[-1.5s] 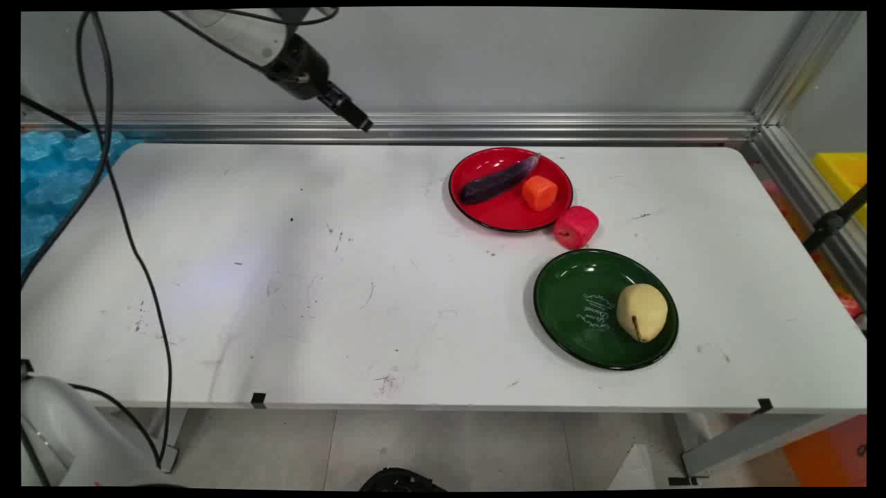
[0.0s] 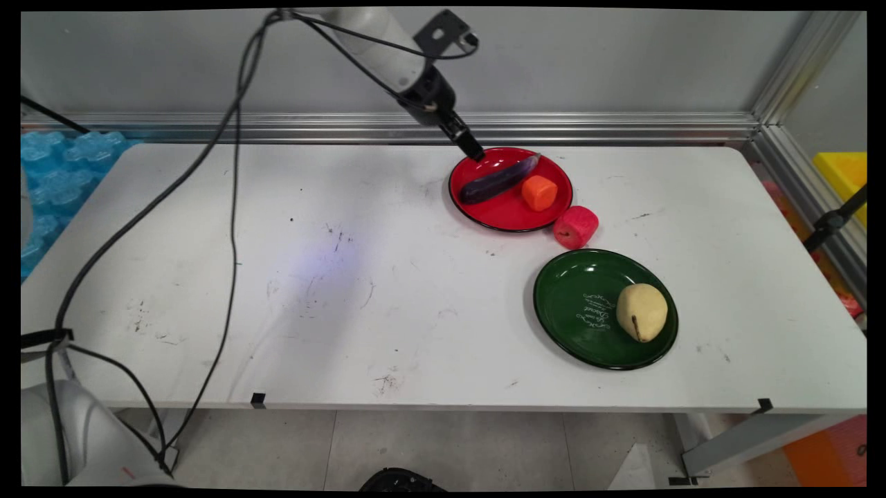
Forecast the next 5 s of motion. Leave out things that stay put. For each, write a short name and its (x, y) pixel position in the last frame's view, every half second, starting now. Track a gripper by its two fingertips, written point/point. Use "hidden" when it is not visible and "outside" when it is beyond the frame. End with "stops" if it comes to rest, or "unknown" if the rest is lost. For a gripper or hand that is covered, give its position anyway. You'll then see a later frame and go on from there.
purple eggplant: (498, 181) (498, 181) (498, 181) (500, 182) (501, 177) (497, 159) (487, 152) (456, 176) (439, 220) (431, 270) (436, 310)
robot gripper: (479, 160)/(483, 154) (495, 175)/(494, 165) (510, 189)/(504, 176) (512, 192)/(506, 179) (508, 183)/(504, 171) (502, 165)/(499, 154) (486, 158)/(485, 147) (443, 182)/(454, 170) (420, 227)/(437, 214) (410, 278)/(431, 263) (415, 319)/(436, 303)

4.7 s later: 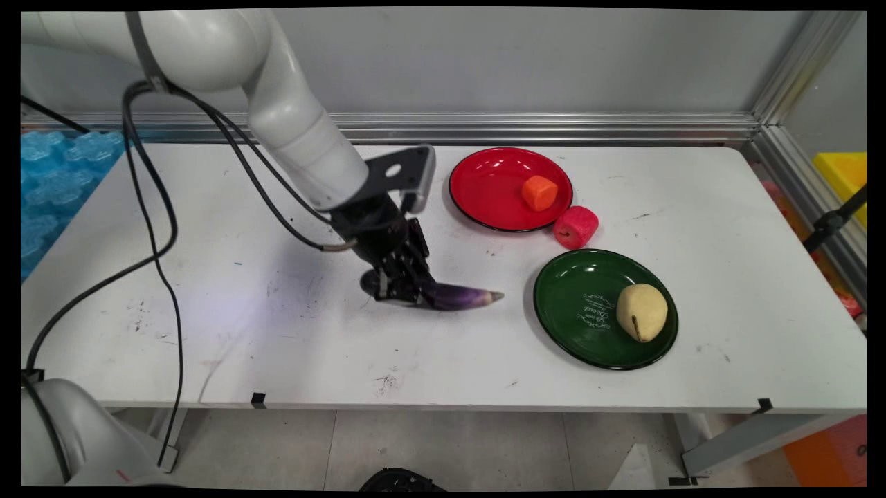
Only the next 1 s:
purple eggplant: (428, 293) (442, 323) (450, 336)
robot gripper: (406, 302)/(428, 286) (423, 333)/(442, 316) (431, 346)/(450, 328)

